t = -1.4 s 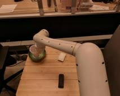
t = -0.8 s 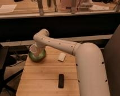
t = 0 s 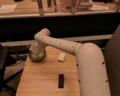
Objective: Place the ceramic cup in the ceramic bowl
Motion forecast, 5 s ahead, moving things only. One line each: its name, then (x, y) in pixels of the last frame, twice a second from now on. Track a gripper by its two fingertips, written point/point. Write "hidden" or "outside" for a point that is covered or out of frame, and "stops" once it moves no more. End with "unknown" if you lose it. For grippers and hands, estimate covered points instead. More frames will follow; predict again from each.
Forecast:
white ceramic cup: (36, 49) (36, 49) (36, 49) (36, 48) (36, 48) (37, 48) (37, 47) stops
robot's right gripper: (41, 51)/(40, 51) (41, 51)/(40, 51) (41, 51)/(40, 50) (41, 50)/(41, 50) (41, 50)/(41, 50) (42, 50)/(41, 50) (42, 49)/(41, 49) stops

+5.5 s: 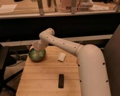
white ceramic cup: (37, 47) (37, 47) (38, 47) (38, 47) (38, 47) (38, 47) (39, 47) (39, 47) stops

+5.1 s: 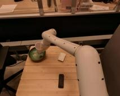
white ceramic cup: (40, 48) (40, 48) (40, 48) (40, 48) (40, 48) (40, 49) (40, 49) (40, 49) (40, 50) (40, 51) (39, 52)
robot's right gripper: (44, 50)/(43, 49) (44, 50)/(43, 50) (44, 50)/(43, 50) (44, 50)/(44, 50) (44, 50)/(44, 50) (45, 51)/(43, 50) (46, 51)/(42, 50) (45, 52)/(42, 50) (46, 52)/(42, 50) (47, 52)/(40, 50) (46, 52)/(41, 50)

